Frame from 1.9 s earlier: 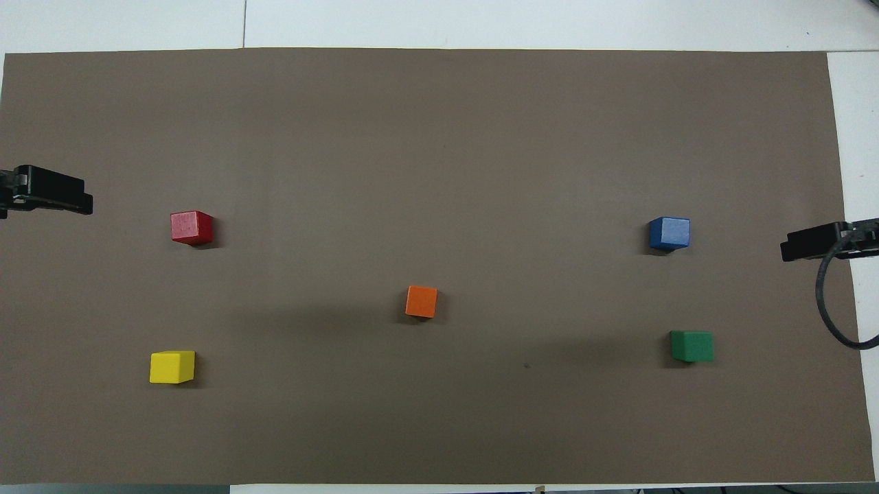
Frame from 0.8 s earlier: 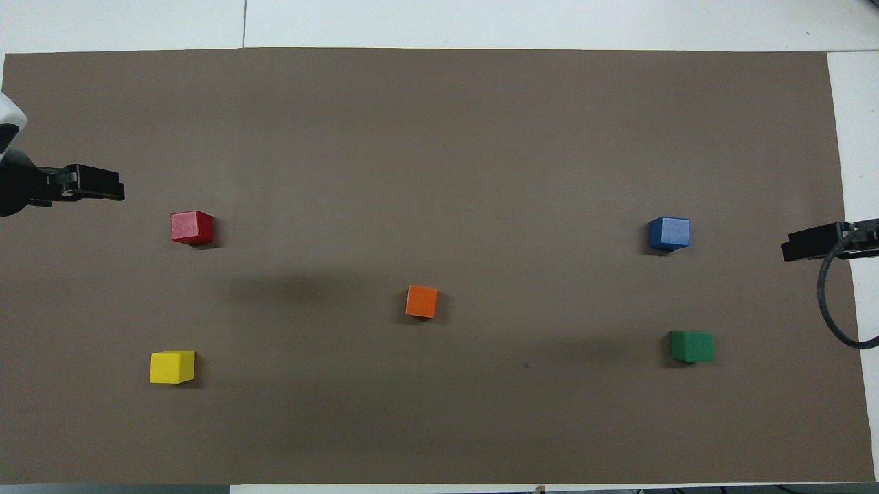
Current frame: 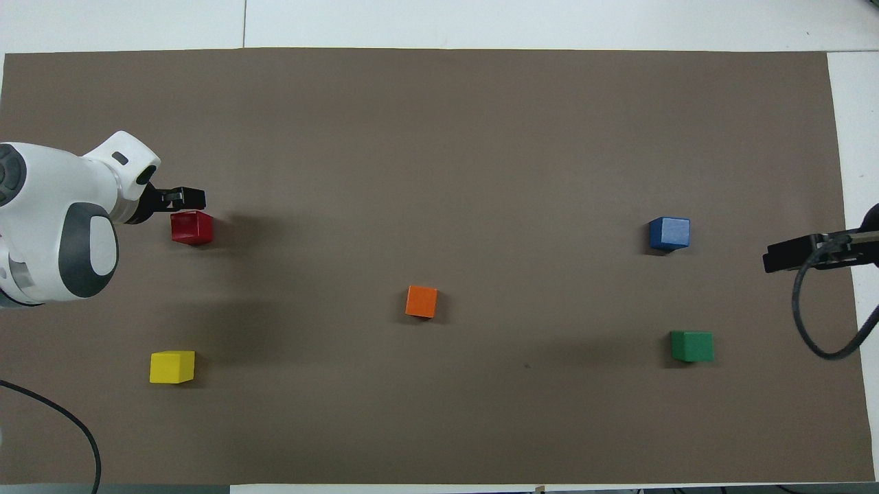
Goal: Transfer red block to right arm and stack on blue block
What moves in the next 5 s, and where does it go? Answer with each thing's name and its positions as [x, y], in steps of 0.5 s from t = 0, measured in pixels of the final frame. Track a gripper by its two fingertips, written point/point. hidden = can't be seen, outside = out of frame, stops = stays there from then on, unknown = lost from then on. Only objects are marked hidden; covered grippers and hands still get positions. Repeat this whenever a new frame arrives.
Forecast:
red block: [192, 228] [193, 228] [201, 224] [239, 234] [330, 269] [385, 266] [393, 253] [400, 264] [417, 299] [426, 303] [429, 306]
robot's left gripper: [198, 200]/[149, 206] [207, 213]/[161, 219] [208, 215]/[181, 226] [246, 208]/[221, 238] [342, 250]/[328, 294] [392, 231]/[390, 281] [398, 229]/[398, 277] [409, 240]/[409, 288] [422, 273]/[421, 319] [436, 278]/[437, 323] [434, 276]/[434, 321]
robot's right gripper: [846, 257]/[771, 263] [792, 269]/[726, 277] [775, 259]/[718, 271] [660, 237]/[623, 249] [574, 233]/[564, 241] [519, 258]/[539, 264] [471, 279]/[512, 282] [418, 296]/[473, 297] [417, 283]/[478, 287] [405, 286]/[465, 292] [408, 286]/[443, 290]

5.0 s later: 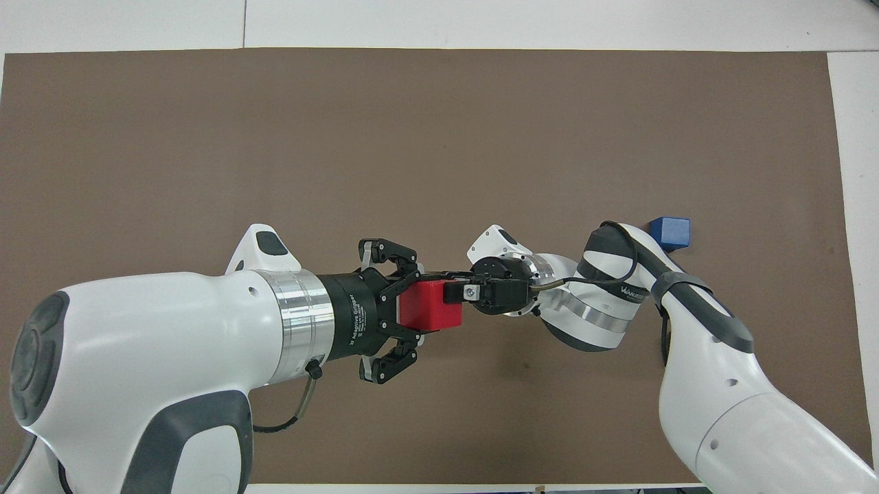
red block: [429, 306] [426, 300] [419, 285] [466, 261] [504, 244] [588, 238] [665, 237] [685, 244] [692, 240] [692, 232] [691, 231]
robot's left gripper: [434, 276]/[434, 321] [383, 236]/[389, 314] [244, 193]/[241, 267] [153, 183]/[125, 241] [119, 147]/[64, 187] [97, 174]/[27, 200] [105, 219]/[31, 244] [111, 234]/[33, 252] [104, 230]/[27, 243] [104, 205]/[25, 217] [99, 202]/[20, 215]
robot's right gripper: [408, 286]/[443, 290] [405, 279]/[439, 284] [397, 248]/[420, 251] [428, 223]/[423, 225] [533, 225]/[512, 231] [636, 219]/[606, 225] [694, 229]/[664, 231] [702, 240]/[672, 238] [708, 228]/[677, 227] stops

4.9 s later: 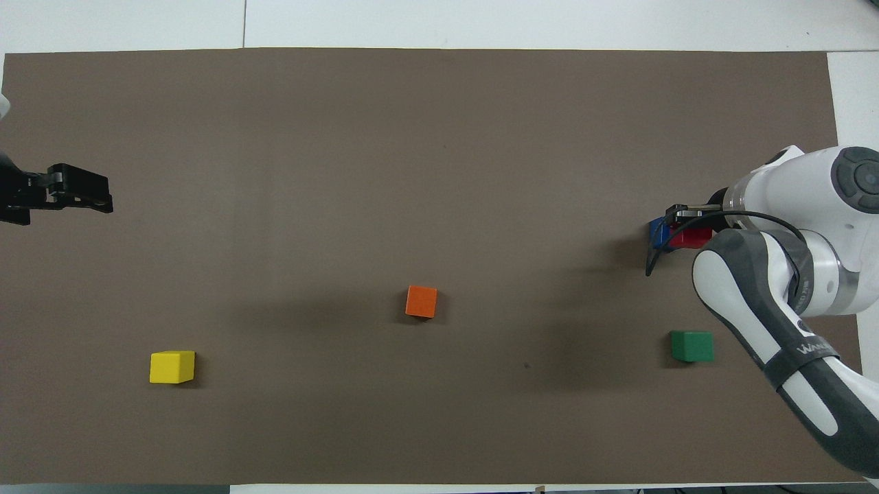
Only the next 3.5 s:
robot's right gripper: [704, 223]/[674, 222] [701, 222]/[672, 220] [714, 225]/[664, 222] [726, 220]/[673, 216] [786, 189]/[721, 197] [856, 214]/[778, 224] outside/[809, 242] outside/[821, 241]

